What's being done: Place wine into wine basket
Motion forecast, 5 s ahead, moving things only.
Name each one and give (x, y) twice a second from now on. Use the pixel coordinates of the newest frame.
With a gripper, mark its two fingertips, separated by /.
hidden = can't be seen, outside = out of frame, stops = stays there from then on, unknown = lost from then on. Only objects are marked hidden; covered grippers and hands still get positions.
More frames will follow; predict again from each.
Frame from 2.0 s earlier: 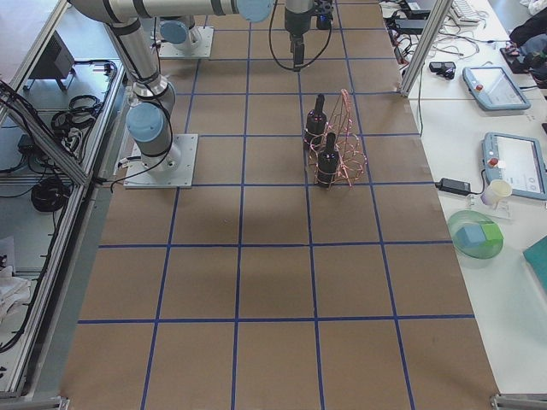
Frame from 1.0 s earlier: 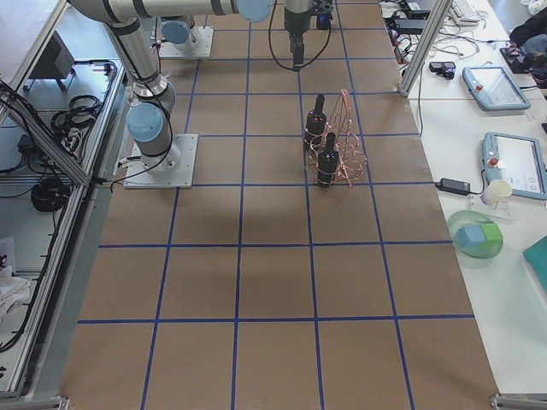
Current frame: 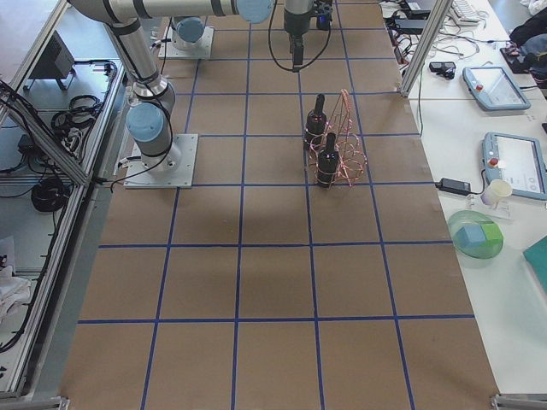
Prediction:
dark wine bottle: hidden hidden hidden hidden hidden hidden hidden hidden (301, 40) (291, 53) (286, 60)
robot's left gripper: outside outside outside outside outside outside outside outside (306, 13)/(308, 17) (293, 31)/(295, 35) (290, 37)/(293, 41)

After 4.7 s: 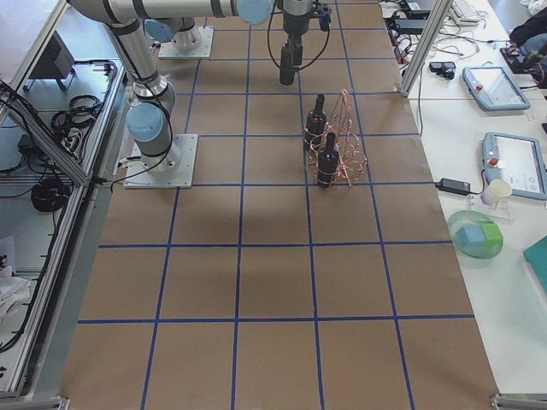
dark wine bottle: (288, 57) (285, 61) (283, 65) stops
robot's left gripper: (292, 34)/(295, 38) (290, 39)/(293, 42) (286, 42)/(289, 46) (285, 43)/(288, 47) (283, 42)/(287, 48) (287, 24)/(293, 37) outside/(305, 0) outside outside outside outside

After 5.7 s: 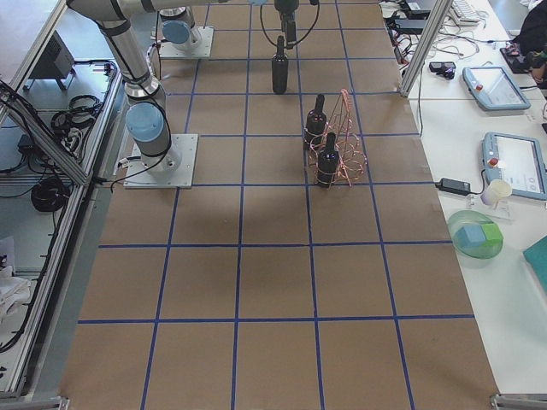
robot's right gripper: (286, 33)/(290, 50) (286, 26)/(290, 40) (284, 32)/(287, 46) (283, 40)/(286, 53) (281, 42)/(282, 53) (279, 43)/(280, 54) (279, 45)/(279, 54) (279, 47)/(279, 53) (280, 47)/(280, 52) (284, 45)/(285, 50) (291, 43)/(293, 48)

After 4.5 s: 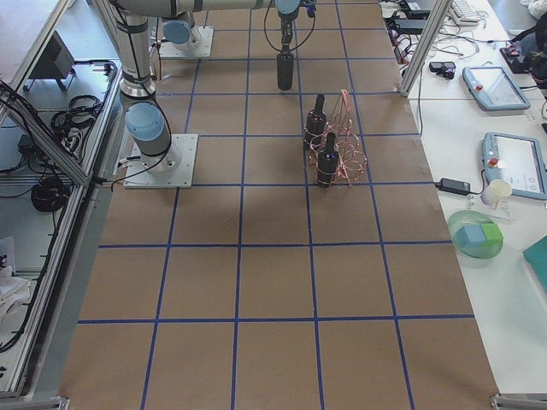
dark wine bottle: (285, 63) (285, 72) (284, 81) (293, 94) (306, 105) (317, 112) (325, 118) (327, 123) (327, 126) (327, 129) (327, 132)
robot's right gripper: (284, 44)/(285, 49) (291, 43)/(293, 49) (285, 54)/(288, 60) (287, 72)/(292, 77) (305, 78)/(310, 84) (318, 87)/(323, 93) (325, 93)/(330, 99) (325, 97)/(331, 103) (326, 100)/(331, 105) (326, 103)/(332, 109) (328, 108)/(334, 114)

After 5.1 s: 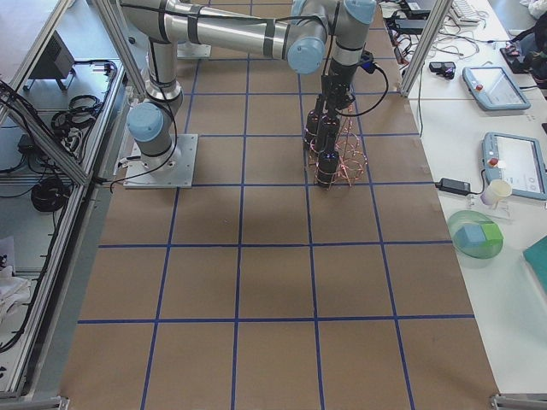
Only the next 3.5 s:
robot's right gripper: (328, 109)/(334, 115) (327, 114)/(332, 120) (327, 116)/(332, 122) (327, 119)/(332, 124) (326, 120)/(331, 126) (322, 113)/(332, 124) (310, 85)/(322, 102) (297, 52)/(300, 70)

